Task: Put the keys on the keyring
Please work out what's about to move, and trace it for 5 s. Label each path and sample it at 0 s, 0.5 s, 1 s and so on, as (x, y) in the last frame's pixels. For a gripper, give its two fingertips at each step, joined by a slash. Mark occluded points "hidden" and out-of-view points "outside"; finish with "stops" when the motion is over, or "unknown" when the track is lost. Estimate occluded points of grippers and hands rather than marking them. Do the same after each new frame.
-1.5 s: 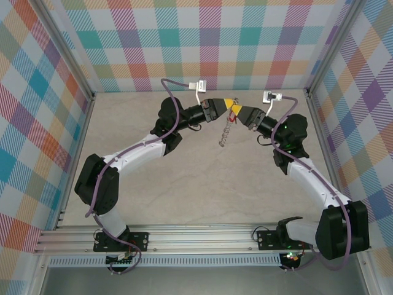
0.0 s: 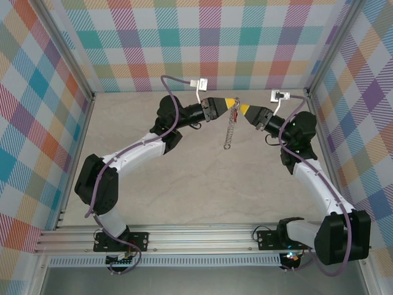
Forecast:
metal plate with keyrings: (232, 124) (232, 124) (232, 124) (233, 125) (230, 126) (227, 130) stops
key with red tag: (236, 116) (236, 114) (236, 113) (236, 114) (233, 117) (230, 122) stops
robot's left gripper: (234, 102)/(234, 102) (234, 101)/(234, 101) (236, 102)/(236, 102) (236, 101)/(236, 101) (231, 102)/(234, 104) (220, 93)/(223, 96) (227, 107)/(228, 109) (228, 109)/(229, 110) (228, 103)/(230, 105) (228, 103)/(230, 106) (228, 106)/(230, 108)
robot's right gripper: (241, 107)/(241, 107) (238, 108)/(239, 108) (238, 103)/(239, 103) (238, 103)/(238, 103) (235, 106)/(235, 106) (233, 111)/(233, 111) stops

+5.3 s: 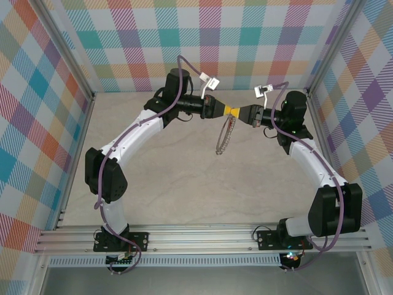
metal plate with keyrings: (226, 132) (229, 132) (227, 130) (226, 130) (236, 132) (234, 130) (233, 128) (232, 126) (232, 126) (233, 125) (230, 127)
key with red tag: (230, 124) (231, 124) (232, 122) (232, 122) (237, 124) (237, 122) (238, 120) (238, 118) (237, 118) stops
robot's left gripper: (228, 109)/(229, 110) (230, 110)/(230, 110) (230, 108)/(231, 108) (231, 109)/(231, 109) (235, 110)/(235, 110) (234, 105)/(234, 105) stops
robot's right gripper: (232, 112)/(232, 112) (232, 111)/(232, 111) (232, 108)/(232, 108) (232, 108)/(232, 108) (247, 102)/(249, 102) (249, 112)/(251, 111) (243, 114)/(245, 112) (240, 115)/(241, 115) stops

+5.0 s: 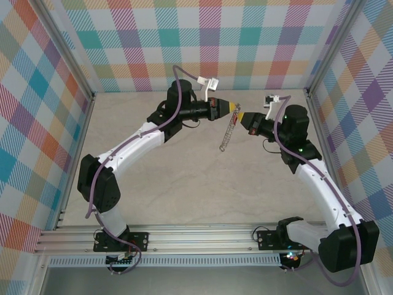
metal plate with keyrings: (230, 127) (227, 127) (221, 123) (221, 121) (230, 119) (233, 121) (234, 122) (235, 122) (234, 123) (235, 125) (233, 131)
key with red tag: (235, 119) (232, 119) (227, 117) (228, 116) (234, 113) (236, 112) (237, 113) (238, 113) (237, 114) (237, 116) (237, 124)
robot's left gripper: (234, 106)/(234, 106) (233, 106)/(233, 106) (233, 105)/(233, 105) (233, 104)/(233, 104) (236, 99)/(236, 99) (237, 98)/(237, 98) (238, 100)/(238, 100) (238, 99)/(238, 99) (238, 99)/(238, 99) (239, 100)/(239, 100) (229, 102)/(233, 103)
robot's right gripper: (240, 115)/(240, 115) (235, 115)/(235, 115) (229, 114)/(229, 114) (228, 113)/(229, 113) (231, 110)/(236, 112) (247, 103)/(254, 105) (248, 100)/(251, 101) (244, 100)/(246, 100) (242, 101)/(243, 101) (242, 102)/(242, 102) (242, 110)/(242, 110)

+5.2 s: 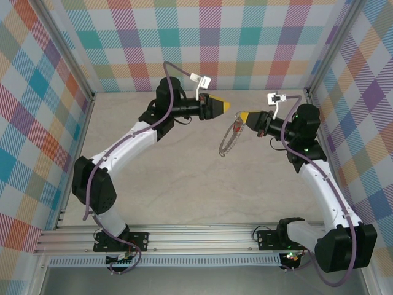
robot's left gripper: (226, 103)/(229, 105) (227, 112)/(228, 115) (233, 116)/(234, 118) (235, 117)/(235, 119) (234, 120)/(235, 122) (234, 121)/(234, 123) (236, 118)/(236, 118) (238, 115)/(238, 115) (239, 111)/(239, 111) stops
robot's right gripper: (242, 114)/(242, 114) (238, 120)/(238, 120) (237, 120)/(237, 120) (237, 119)/(237, 119) (237, 118)/(237, 118) (237, 117)/(237, 117) (237, 117)/(238, 116) (252, 115)/(255, 113) (247, 126)/(252, 123) (239, 129)/(242, 125) (235, 126)/(236, 125)

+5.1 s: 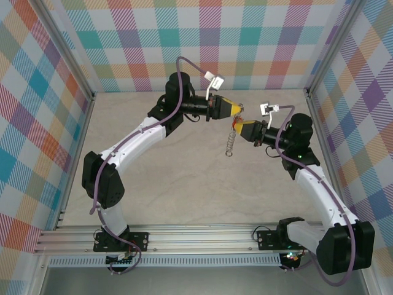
metal plate with keyrings: (235, 130) (234, 129) (234, 125) (231, 125) (231, 126) (231, 127) (230, 128) (233, 128) (233, 126) (231, 126) (227, 128)
key with red tag: (238, 124) (240, 122) (241, 119) (240, 116) (240, 115) (240, 114) (240, 116) (241, 111) (240, 111) (237, 113) (232, 119)
robot's left gripper: (240, 110)/(240, 110) (238, 108)/(238, 108) (235, 107)/(235, 107) (234, 107)/(234, 108) (234, 108)/(234, 108) (235, 108)/(235, 108) (235, 108)/(235, 108) (235, 109)/(235, 109) (234, 107)/(235, 109) (227, 109)/(231, 112) (209, 107)/(214, 107)
robot's right gripper: (236, 126)/(236, 125) (238, 126)/(238, 126) (240, 123)/(240, 123) (239, 120)/(239, 120) (239, 114)/(239, 114) (238, 118)/(238, 118) (238, 121)/(238, 121) (239, 114)/(239, 114) (238, 114)/(238, 114) (236, 116)/(236, 116) (231, 116)/(231, 116)

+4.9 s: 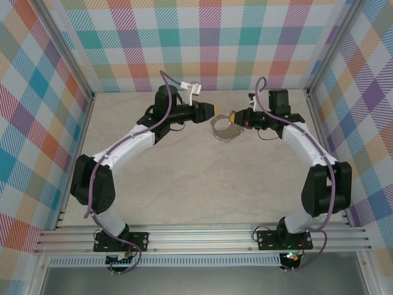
metal plate with keyrings: (227, 128) (224, 131) (221, 133) (220, 137) (220, 141) stops
key with red tag: (232, 116) (232, 129) (232, 142) (230, 151) (228, 160) stops
robot's left gripper: (212, 107)/(217, 108) (207, 104)/(212, 105) (206, 108)/(211, 108) (206, 108)/(211, 107) (206, 110)/(211, 110) (195, 114)/(207, 115) (137, 130)/(160, 129) (115, 151)/(137, 146) (122, 150)/(143, 148) (123, 146)/(144, 143) (124, 146)/(144, 144)
robot's right gripper: (232, 119)/(232, 119) (233, 111)/(233, 111) (232, 142)/(232, 142) (228, 157)/(228, 157) (222, 162)/(228, 166) (234, 143)/(249, 148) (262, 129)/(282, 137) (271, 138)/(292, 144) (266, 141)/(286, 144) (263, 142)/(283, 144) (262, 142)/(282, 144)

